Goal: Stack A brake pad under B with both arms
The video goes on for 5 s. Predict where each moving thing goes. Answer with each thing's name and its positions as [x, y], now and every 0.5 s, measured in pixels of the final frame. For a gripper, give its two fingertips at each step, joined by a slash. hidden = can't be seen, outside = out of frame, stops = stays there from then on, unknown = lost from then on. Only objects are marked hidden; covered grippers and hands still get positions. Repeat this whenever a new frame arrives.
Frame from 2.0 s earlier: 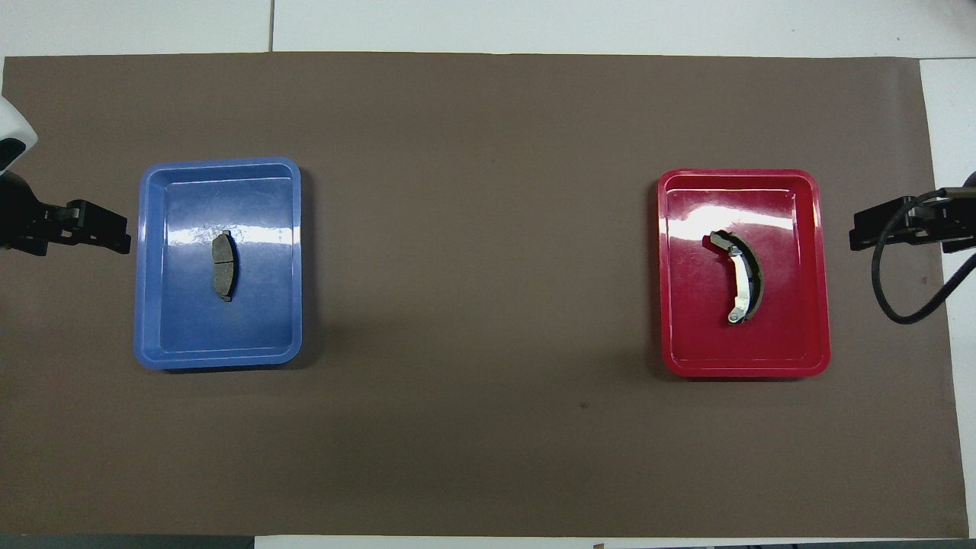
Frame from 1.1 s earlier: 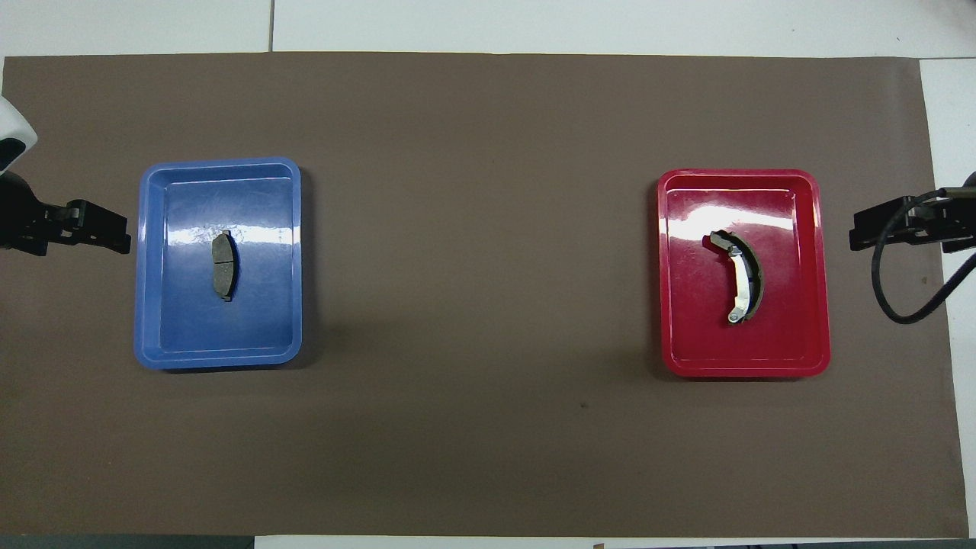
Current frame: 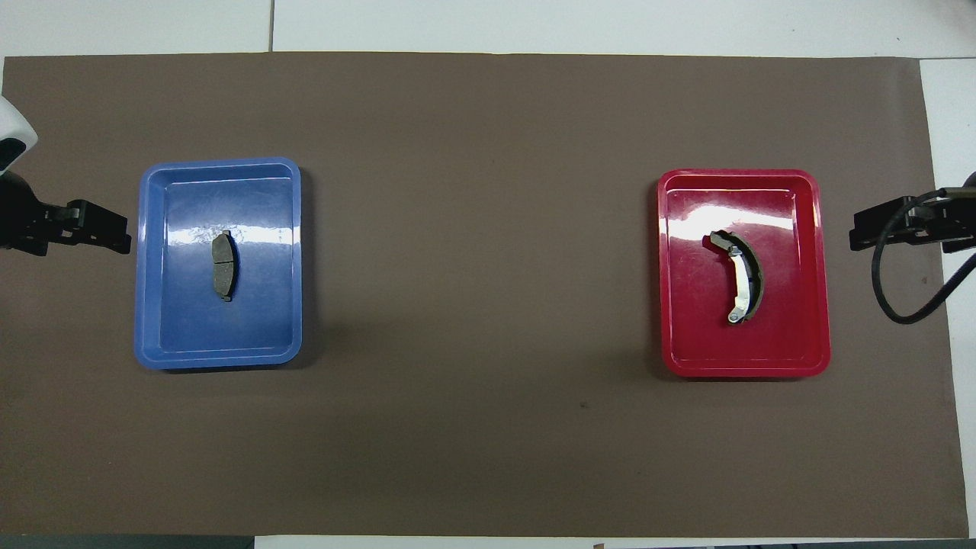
small dark grey brake pad: [224, 265] [224, 265] [224, 265] [224, 265] [223, 265] [234, 261] [345, 258] [444, 282] hidden [468, 287] [468, 287]
robot's left gripper: [120, 243]/[42, 245] [147, 235]/[74, 237] [209, 257]/[149, 257] [254, 262]/[202, 262] [239, 257]/[214, 260] [227, 249]/[204, 252] [359, 246]/[336, 248] [463, 277]/[442, 277] [486, 275]/[451, 278] [422, 257]/[367, 267] [272, 242]/[211, 253]
robot's right gripper: [945, 242]/[858, 240] [945, 242]/[858, 240] [945, 242]/[857, 240] [945, 242]/[857, 240] [945, 242]/[857, 240] [946, 242]/[859, 240] [921, 228]/[839, 226] [833, 250]/[767, 249] [780, 266]/[724, 267] [768, 273]/[716, 275] [767, 277]/[720, 281]

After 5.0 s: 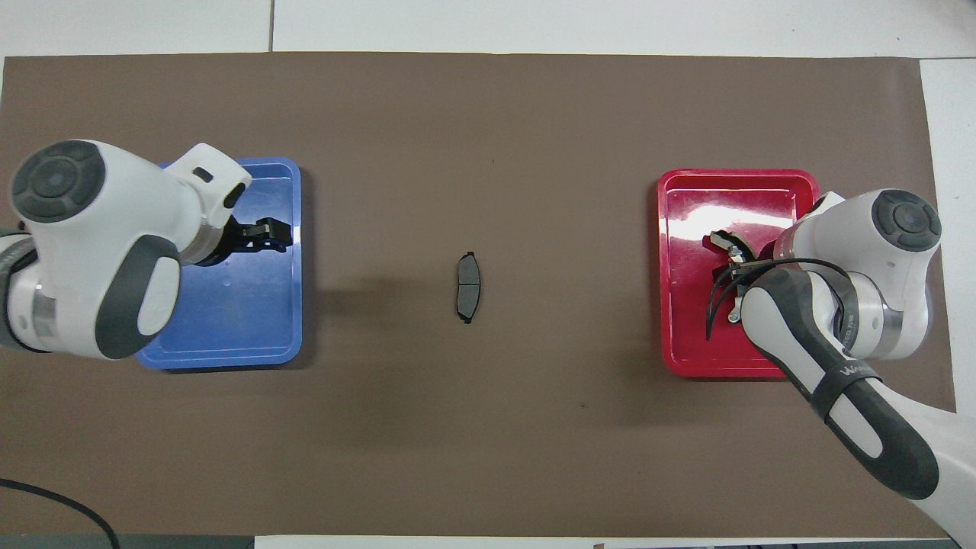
curved silver and black brake shoe: [740, 276] [738, 276] [733, 268] [658, 256] [593, 264] hidden hidden hidden hidden [476, 296] [476, 296]
robot's left gripper: [279, 242]/[218, 253] [128, 248]/[55, 256] [78, 246]/outside [89, 250]/[9, 256] stops
robot's right gripper: [767, 277]/[720, 281] [756, 281]/[727, 284] [754, 276]/[729, 277] [679, 262]/[651, 261] [559, 286]/[532, 283] [509, 293]/[484, 290] [503, 299]/[479, 295] [499, 304]/[475, 301] [497, 303]/[473, 300] [500, 304]/[467, 299] [512, 292]/[457, 284]

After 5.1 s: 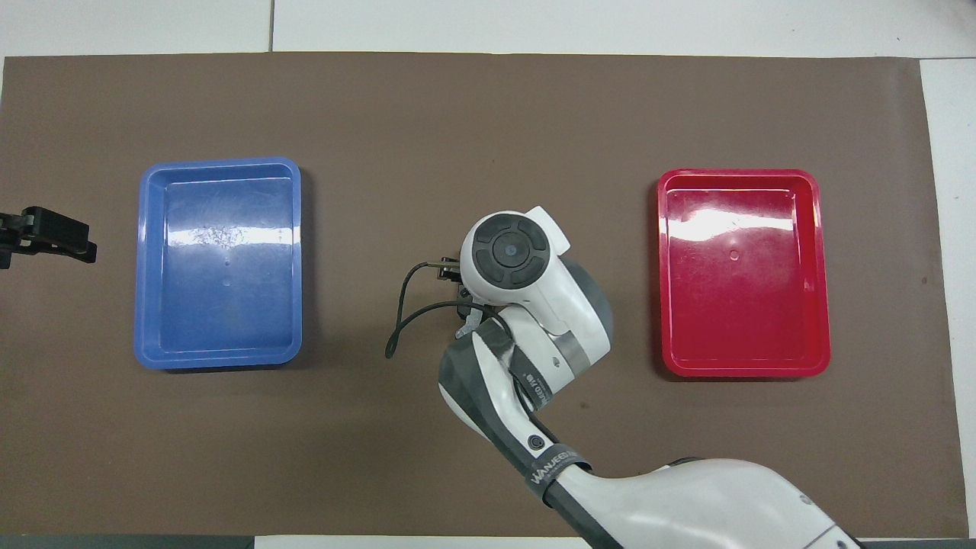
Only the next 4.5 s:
robot's right gripper: [519, 283]/[463, 274] [677, 216]/[612, 206] [833, 237]/[757, 229] [929, 272]/[845, 260] [959, 277]/[868, 267] [973, 254]/[880, 246] [967, 245]/[875, 238] [965, 234]/[873, 229] stops

